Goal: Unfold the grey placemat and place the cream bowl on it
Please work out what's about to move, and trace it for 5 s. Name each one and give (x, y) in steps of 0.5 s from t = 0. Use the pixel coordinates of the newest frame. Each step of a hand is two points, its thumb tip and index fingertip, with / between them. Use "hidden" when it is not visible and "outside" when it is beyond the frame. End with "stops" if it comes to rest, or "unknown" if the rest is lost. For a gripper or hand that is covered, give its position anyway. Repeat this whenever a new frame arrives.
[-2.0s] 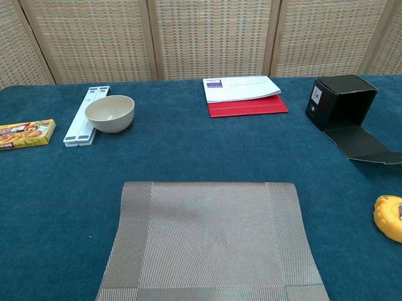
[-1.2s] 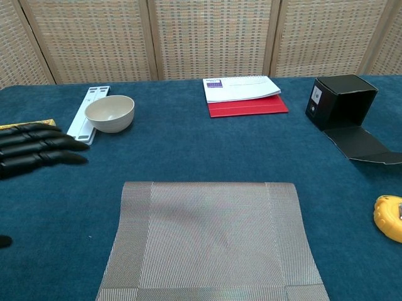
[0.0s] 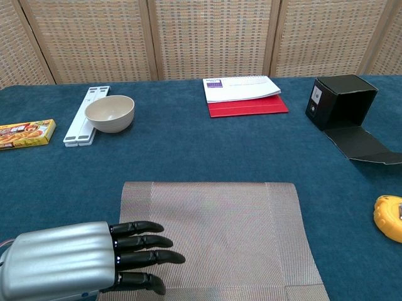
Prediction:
grey woven placemat: (211, 245) (211, 245) (217, 242) (220, 240) (223, 238) (224, 223) (224, 187) (216, 188) (217, 204) stops
left robot hand: (94, 300)/(163, 293) (110, 300)/(165, 298) (119, 300)/(170, 293) (131, 300)/(159, 300) (136, 297)/(143, 299) (173, 169)/(177, 165) (168, 95)/(171, 88) (141, 78)/(141, 59) (113, 65)/(112, 0) outside outside
right robot hand: outside outside outside outside outside outside outside outside outside (393, 261)/(303, 182) (347, 286)/(256, 226)

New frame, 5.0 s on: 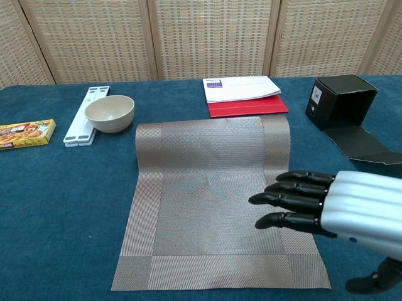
grey woven placemat: (217, 204) (217, 204) (217, 204) (214, 201) (216, 208) (244, 206) (301, 178) (295, 155) stops
left robot hand: outside outside outside outside outside outside outside outside outside (97, 139)/(143, 79) (149, 157)/(199, 116)
right robot hand: (347, 286)/(256, 226) (337, 295)/(251, 250) (322, 291)/(240, 246) (299, 271)/(238, 239) (284, 254)/(266, 252) (311, 220)/(313, 227) (346, 120)/(340, 121) (349, 87)/(333, 77) (401, 88)/(351, 42) outside outside

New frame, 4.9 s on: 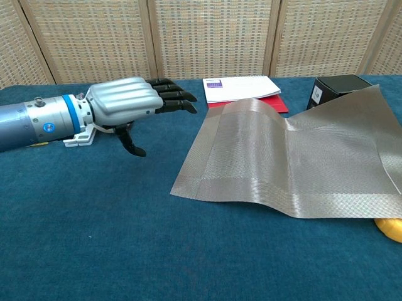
left robot hand: (145, 154)/(195, 112) (164, 167)/(214, 131) (176, 176)/(224, 146) (180, 181)/(224, 153) (184, 177)/(225, 151) (187, 177)/(224, 153) (192, 175)/(222, 158) (188, 182)/(214, 168) (191, 184)/(214, 174) (193, 182)/(212, 176) (197, 179)/(208, 179)

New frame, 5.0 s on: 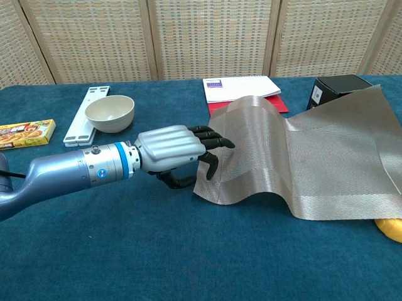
grey woven placemat: (300, 157) (300, 157) (298, 158) (291, 161) (274, 170) (252, 183) (233, 195) (213, 204) (194, 212) (184, 216) (177, 218)
left robot hand: (197, 179)/(208, 179) (199, 177)/(203, 179) (199, 176)/(202, 178) (184, 176)/(188, 179) (158, 188)/(162, 191) (127, 204)/(131, 208) (99, 223)/(103, 227) (74, 234)/(78, 239) (48, 239)/(51, 245) (34, 244)/(38, 250) (15, 252)/(43, 245)

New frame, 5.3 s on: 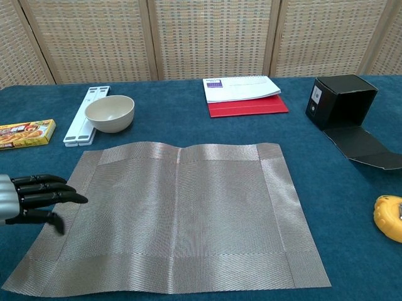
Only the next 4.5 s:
cream bowl: (110, 114) (110, 114) (110, 114) (111, 111) (126, 103) (158, 120) (169, 165) (154, 189) (153, 193) (153, 194)
left robot hand: (0, 260)/(62, 233) (23, 183)/(80, 113) (70, 128)/(99, 79) (96, 130)/(109, 108) (114, 121)/(116, 111) (138, 139)/(141, 131) (140, 185)/(143, 179) (125, 206)/(127, 202) (108, 207)/(159, 155) (32, 57)/(64, 28)

